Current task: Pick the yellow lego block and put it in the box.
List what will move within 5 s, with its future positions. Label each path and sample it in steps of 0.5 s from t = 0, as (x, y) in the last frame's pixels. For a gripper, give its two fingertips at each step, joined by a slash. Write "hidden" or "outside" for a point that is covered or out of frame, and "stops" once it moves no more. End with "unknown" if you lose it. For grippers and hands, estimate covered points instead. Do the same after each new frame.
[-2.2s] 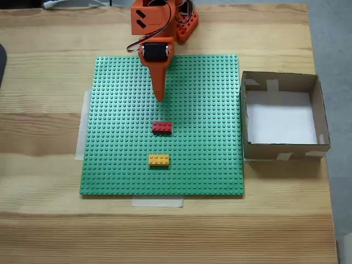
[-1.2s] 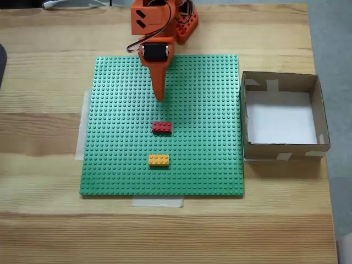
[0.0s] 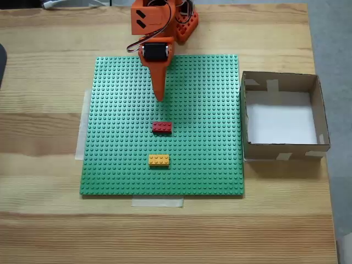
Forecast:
orange robot gripper: (159, 101)/(159, 99) (159, 101)/(159, 99) (159, 101)/(159, 99) (159, 101)/(159, 99) (159, 101)/(159, 99) (158, 101)/(158, 99) (156, 99)/(156, 98) (155, 108)/(155, 106) (153, 124)/(153, 121) (152, 142)/(153, 136) (153, 164)/(154, 150)

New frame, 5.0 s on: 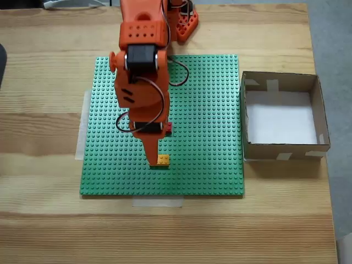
yellow lego block: (159, 161) (159, 161) (159, 161) (159, 160) (159, 158) (159, 151) (160, 139) (202, 97) (253, 67) (289, 66) (301, 99)
orange robot gripper: (153, 164)/(154, 150) (157, 171)/(157, 152) (157, 176)/(157, 153) (158, 174)/(158, 153) (156, 167)/(156, 151) (156, 161)/(156, 146) (157, 148)/(157, 134) (202, 104)/(199, 94) (255, 74)/(247, 64) (295, 72)/(281, 67) (307, 106)/(294, 98)

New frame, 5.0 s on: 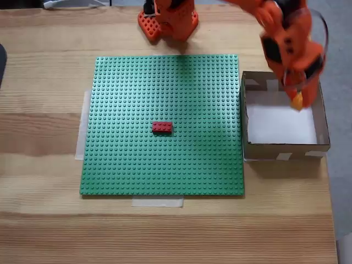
yellow lego block: (301, 99) (292, 120) (289, 123) (287, 126) stops
orange robot gripper: (307, 106)/(294, 98) (298, 128)/(286, 118) (294, 130)/(283, 121) (295, 133)/(281, 124) (297, 128)/(284, 121) (296, 116)/(288, 114) (269, 104)/(268, 102) (210, 98)/(208, 96) (162, 96)/(162, 95) (158, 97)/(158, 95) (159, 103)/(159, 101)

